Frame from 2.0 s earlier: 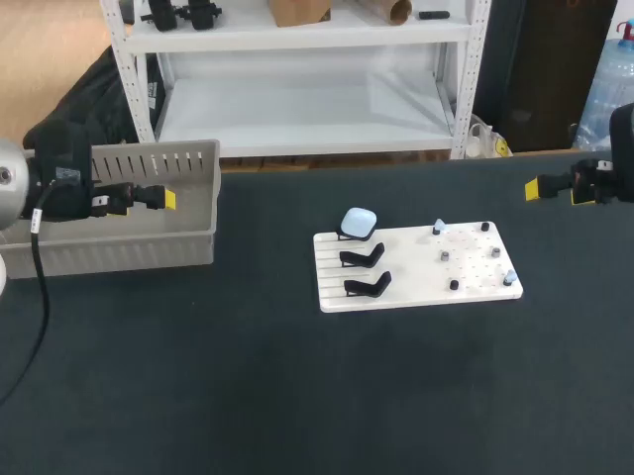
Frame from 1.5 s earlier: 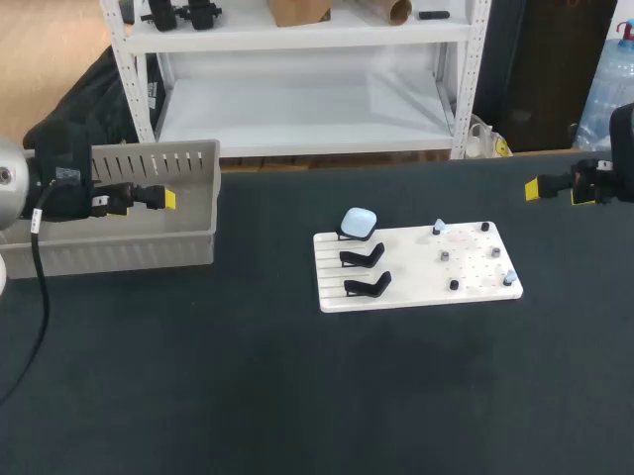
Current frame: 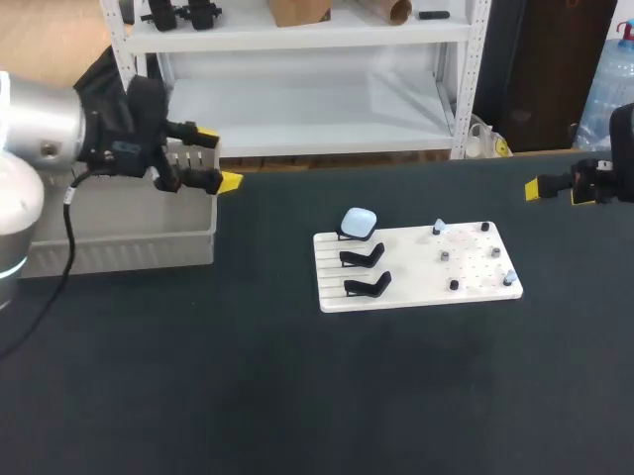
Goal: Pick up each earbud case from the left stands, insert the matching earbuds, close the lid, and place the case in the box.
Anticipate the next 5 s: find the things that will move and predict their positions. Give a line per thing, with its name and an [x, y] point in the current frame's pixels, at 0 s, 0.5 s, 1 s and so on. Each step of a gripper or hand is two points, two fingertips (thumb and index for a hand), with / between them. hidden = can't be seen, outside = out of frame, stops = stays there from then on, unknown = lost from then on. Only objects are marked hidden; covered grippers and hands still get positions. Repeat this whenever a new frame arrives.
robot's left gripper: [220, 143]/[239, 179] [263, 153]/[269, 192] [298, 177]/[302, 214] [320, 199]/[323, 226] [332, 211]/[334, 229] [338, 212]/[340, 229] [345, 217]/[347, 234] [350, 220]/[353, 236] stops

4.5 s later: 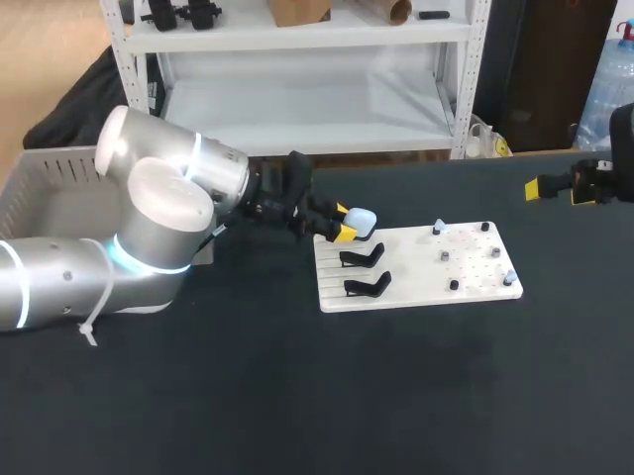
light blue earbud case: [359, 223] [360, 222] [358, 205] [363, 200] [361, 201] [363, 209] [371, 216] stops
robot's left gripper: [352, 221]/[355, 234] [353, 222]/[355, 231] [353, 205]/[354, 215] [360, 197]/[360, 208] [356, 202]/[357, 213] [356, 204]/[358, 214] [369, 219]/[369, 229] stops
robot's right gripper: [530, 194]/[573, 198] [530, 194]/[573, 198] [530, 194]/[573, 198] [530, 194]/[573, 198] [530, 194]/[573, 198] [530, 194]/[573, 198] [491, 221]/[533, 221] [448, 245]/[489, 241] [408, 242]/[452, 240] [386, 235]/[430, 234] [378, 230]/[421, 231]

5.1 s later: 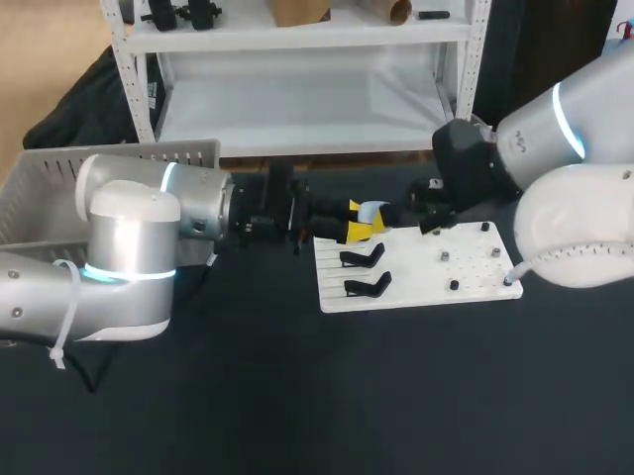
human hand: outside outside outside outside outside outside outside outside outside [180, 66]/[171, 72] [305, 72]/[296, 78]
robot's right gripper: [378, 229]/[421, 229] [379, 228]/[422, 229] [380, 223]/[423, 225] [391, 204]/[435, 205] [461, 223]/[511, 215] [493, 266]/[536, 255] [499, 283]/[543, 270] [508, 280]/[535, 272] [506, 281]/[529, 273] [506, 282]/[527, 275] [508, 283]/[523, 278]

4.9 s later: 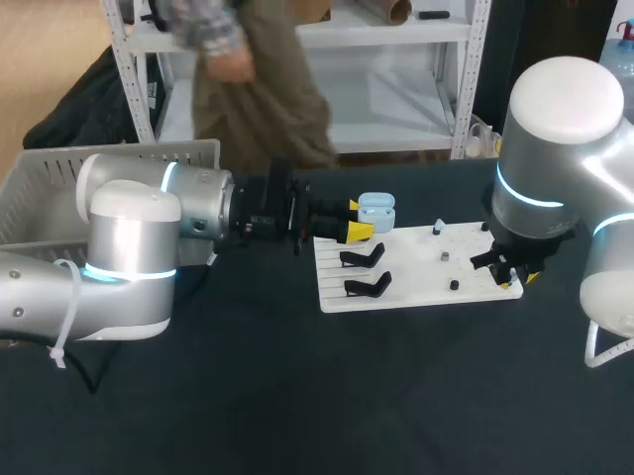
light blue earbud: [512, 277] [514, 277] [516, 264] [483, 249] [449, 233] [420, 220] [398, 212] [384, 207] [383, 206] [384, 203] [387, 202]
human hand: [253, 75]/[244, 81] [517, 57]/[507, 66] outside outside outside outside outside outside outside outside outside
robot's right gripper: [508, 283]/[524, 277] [511, 282]/[521, 279] [512, 269]/[522, 266] [483, 244]/[496, 242] [430, 230]/[443, 229] [422, 224]/[434, 223] [398, 216]/[409, 220] [386, 210]/[397, 213] [386, 209]/[396, 212] [386, 205]/[396, 209] [390, 205]/[400, 209]

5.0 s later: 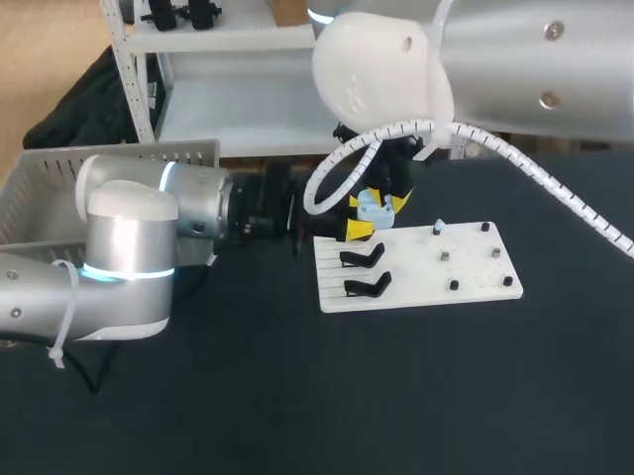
robot's right gripper: [390, 205]/[400, 209] [386, 207]/[396, 210] [383, 206]/[393, 210] [384, 208]/[394, 212] [384, 209]/[393, 212] [376, 194]/[397, 202] [421, 175]/[448, 184] [451, 174]/[481, 183] [444, 207]/[472, 214] [438, 216]/[464, 224] [434, 230]/[457, 236]

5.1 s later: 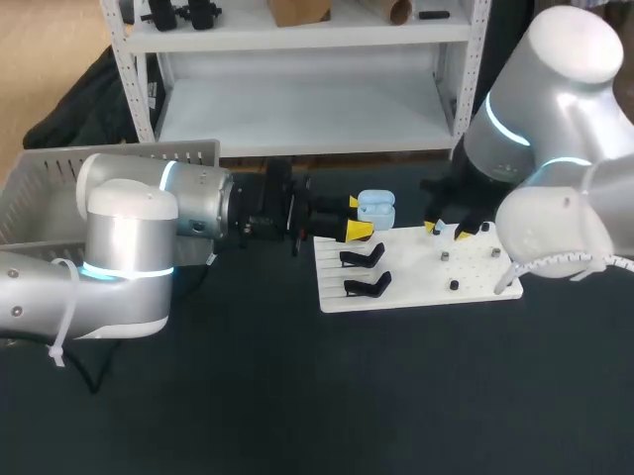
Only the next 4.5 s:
light blue earbud: [439, 226] [439, 226] [439, 226] [440, 227] [447, 218] [466, 193] [454, 182] [443, 171] [419, 174] [391, 181]
robot's right gripper: [433, 230]/[457, 236] [433, 224]/[453, 230] [435, 225]/[450, 231] [438, 227]/[447, 230] [445, 217]/[454, 220] [463, 192]/[473, 196] [443, 167]/[455, 170] [437, 170]/[449, 172] [403, 170]/[414, 169] [379, 180]/[390, 178]

